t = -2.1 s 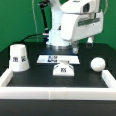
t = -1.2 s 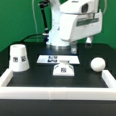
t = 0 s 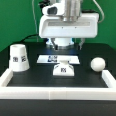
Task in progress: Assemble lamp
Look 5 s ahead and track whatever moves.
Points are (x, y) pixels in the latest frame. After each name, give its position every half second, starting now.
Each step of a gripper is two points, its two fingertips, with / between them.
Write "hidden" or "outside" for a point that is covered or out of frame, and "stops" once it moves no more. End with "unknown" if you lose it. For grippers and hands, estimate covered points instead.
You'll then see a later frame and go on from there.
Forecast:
white lamp base: (64, 67) (64, 67) (64, 67) (64, 67) (64, 67) (64, 67) (67, 69) (75, 74) (85, 78) (95, 80) (95, 80)
robot gripper: (57, 49)/(78, 49) (54, 50)/(74, 50) (53, 52)/(73, 52) (54, 56)/(73, 57) (56, 59)/(73, 60) (57, 60)/(72, 60) (59, 61)/(75, 61) (67, 67)/(84, 66) (77, 71)/(94, 70) (87, 72)/(104, 70) (84, 67)/(103, 65)

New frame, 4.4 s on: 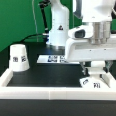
robot gripper: (88, 73)/(104, 71) (84, 68)/(103, 66) (81, 63)/(101, 61) (78, 57)/(100, 56) (80, 56)/(101, 55) (82, 55)/(102, 55) (83, 54)/(102, 56) (84, 53)/(102, 57) (86, 54)/(105, 56) (85, 56)/(103, 58) (88, 58)/(107, 61)

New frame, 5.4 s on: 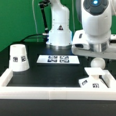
white lamp bulb: (98, 64) (98, 64) (96, 63) (93, 61) (91, 55) (88, 47) (88, 48) (85, 47) (85, 47) (85, 45) (83, 42)
robot gripper: (89, 61)/(107, 63) (88, 64)/(106, 66) (87, 62)/(104, 64) (86, 61)/(101, 63) (83, 54)/(99, 56) (79, 47)/(96, 49) (79, 48)/(96, 48) (76, 47)/(93, 46) (76, 46)/(94, 45) (76, 44)/(94, 42) (74, 39)/(93, 39)

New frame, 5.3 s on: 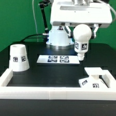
white lamp bulb: (82, 40) (87, 42) (92, 45) (96, 47) (97, 51) (96, 54) (96, 56) stops
robot gripper: (73, 36)/(92, 36) (78, 38)/(97, 38) (83, 40)/(102, 41) (87, 43)/(107, 43) (88, 47)/(107, 46) (87, 49)/(106, 49) (87, 52)/(106, 52) (86, 53)/(105, 53) (85, 50)/(106, 50) (86, 47)/(107, 47) (86, 49)/(106, 48)

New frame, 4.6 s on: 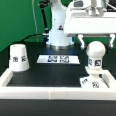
white lamp bulb: (96, 57) (96, 57) (96, 57) (97, 57) stops
robot gripper: (86, 47)/(107, 46) (86, 49)/(106, 48) (86, 52)/(107, 50) (87, 54)/(108, 51) (87, 54)/(108, 50) (87, 53)/(108, 51) (88, 52)/(108, 52) (89, 51)/(107, 53) (91, 50)/(106, 54) (91, 50)/(107, 55) (92, 50)/(108, 55)

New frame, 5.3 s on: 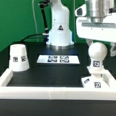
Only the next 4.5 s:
robot gripper: (92, 50)/(109, 55) (88, 52)/(109, 54) (86, 54)/(110, 53) (89, 55)/(108, 52) (92, 55)/(106, 51) (96, 56)/(103, 50) (96, 55)/(101, 50) (95, 55)/(103, 51) (92, 54)/(107, 53) (88, 53)/(107, 54)

